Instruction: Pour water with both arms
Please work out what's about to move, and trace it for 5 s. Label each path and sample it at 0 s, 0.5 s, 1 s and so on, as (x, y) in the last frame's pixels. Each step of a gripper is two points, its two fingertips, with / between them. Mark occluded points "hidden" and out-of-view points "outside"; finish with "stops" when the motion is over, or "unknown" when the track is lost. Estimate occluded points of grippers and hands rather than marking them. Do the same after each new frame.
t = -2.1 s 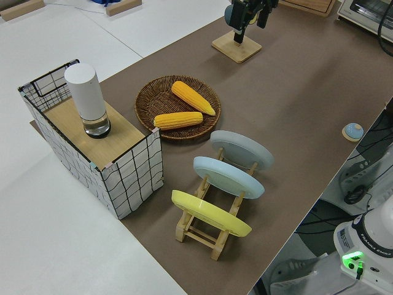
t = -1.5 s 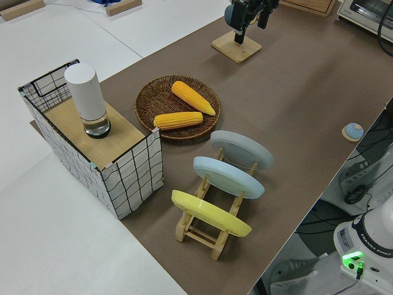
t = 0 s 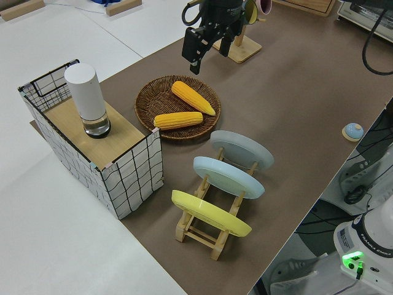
robot's left gripper: (226, 53)/(200, 68) (189, 81)/(157, 98) (166, 88)/(130, 107) (143, 89)/(109, 112) (131, 95)/(99, 119) (115, 101)/(84, 125) (114, 98)/(83, 120) (115, 96)/(83, 115) (106, 95)/(75, 115) (101, 93)/(71, 113) (101, 93)/(71, 114)
robot's right gripper: outside outside outside outside outside outside outside/(266, 1) outside/(264, 1) stops

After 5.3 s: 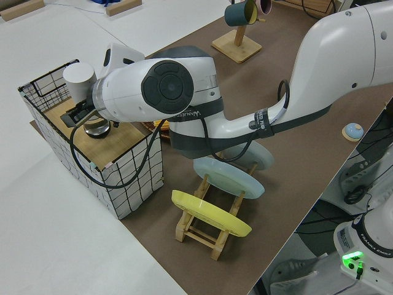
clear water bottle with white sleeve: (88, 101) (88, 101) (88, 101) (88, 101) (88, 101) (88, 100) (88, 100) (88, 96) (87, 90) (87, 83) (93, 72)
robot's left gripper: (102, 94)/(71, 114) (102, 95)/(72, 115) (101, 95)/(72, 114) (99, 97)/(74, 113) (97, 98)/(76, 111) (97, 98)/(76, 111) (97, 98)/(76, 111) (96, 96)/(75, 109) (94, 91)/(73, 105) (97, 84)/(75, 98) (99, 70)/(78, 85)

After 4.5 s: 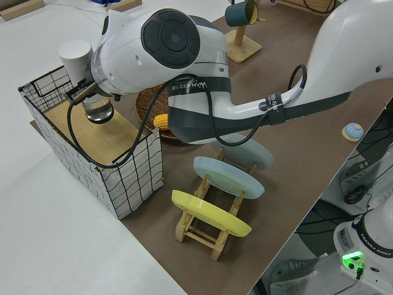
clear water bottle with white sleeve: (87, 83) (93, 71) (99, 60) (107, 49) (136, 41) (165, 32) (190, 30) (206, 43) (223, 55) (231, 66) (235, 74)
pink mug: (267, 0) hidden hidden hidden hidden hidden hidden hidden hidden hidden (264, 41)
robot's left gripper: (97, 83)/(76, 97) (99, 69)/(78, 84) (106, 61)/(84, 75) (116, 48)/(94, 62) (129, 37)/(107, 51) (163, 16)/(144, 30) (194, 24)/(176, 36) (219, 43)/(203, 55) (230, 57)/(216, 69) (235, 69)/(222, 80) (237, 74)/(224, 86)
robot's right gripper: outside outside outside outside outside outside outside outside (321, 7)/(321, 7) (306, 20)/(305, 20) (280, 41)/(279, 41)

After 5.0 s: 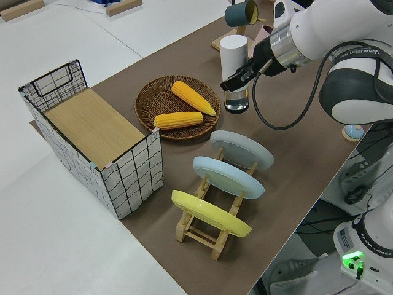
clear water bottle with white sleeve: (235, 74) (237, 74) (240, 74) (241, 74) (242, 74) (242, 74) (242, 74) (243, 74) (247, 74) (252, 74) (260, 76)
pink mug: (264, 41) hidden hidden hidden hidden (242, 87) (242, 90) stops
robot's left gripper: (237, 74)/(224, 86) (240, 77)/(227, 88) (242, 76)/(229, 88) (244, 74)/(231, 85) (244, 75)/(231, 86) (244, 75)/(231, 86) (244, 75)/(231, 86) (245, 75)/(232, 86) (249, 73)/(236, 83) (255, 74)/(242, 84) (263, 77)/(250, 85)
robot's right gripper: (280, 41)/(279, 41) (267, 56)/(266, 56) (258, 69)/(257, 69) (254, 78)/(253, 78) (255, 82)/(253, 82) (256, 87)/(255, 86) (258, 89)/(253, 87) (267, 88)/(247, 82) (267, 79)/(247, 71) (284, 44)/(264, 40) (307, 0)/(294, 5)

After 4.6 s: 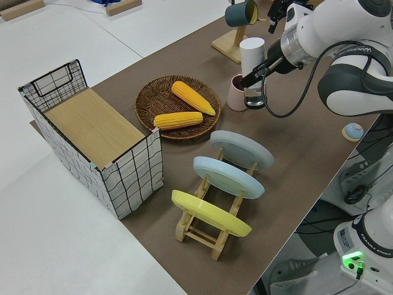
clear water bottle with white sleeve: (254, 74) (262, 77) (270, 79) (275, 83) (275, 87) (274, 88) (272, 88) (272, 89) (272, 90) (272, 88) (272, 86)
robot's left gripper: (256, 74)/(243, 84) (265, 77)/(251, 86) (273, 80)/(259, 88) (279, 85)/(266, 92) (278, 90)/(265, 98) stops
robot's right gripper: (288, 36)/(270, 33) outside outside outside outside outside stops

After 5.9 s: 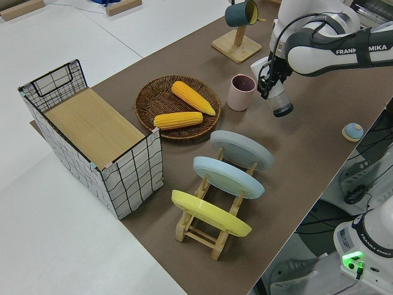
clear water bottle with white sleeve: (272, 87) (272, 87) (272, 87) (272, 87) (271, 88) (270, 88) (268, 88) (266, 88) (265, 88) (251, 76) (239, 66)
robot's left gripper: (277, 89)/(265, 98) (277, 89)/(265, 98) (277, 89)/(265, 98) (277, 89)/(265, 98) (276, 90)/(264, 99) (276, 90)/(264, 99) (275, 90)/(264, 99) (269, 91)/(258, 100) (268, 90)/(257, 99) (257, 80)/(246, 90) (237, 64)/(226, 75)

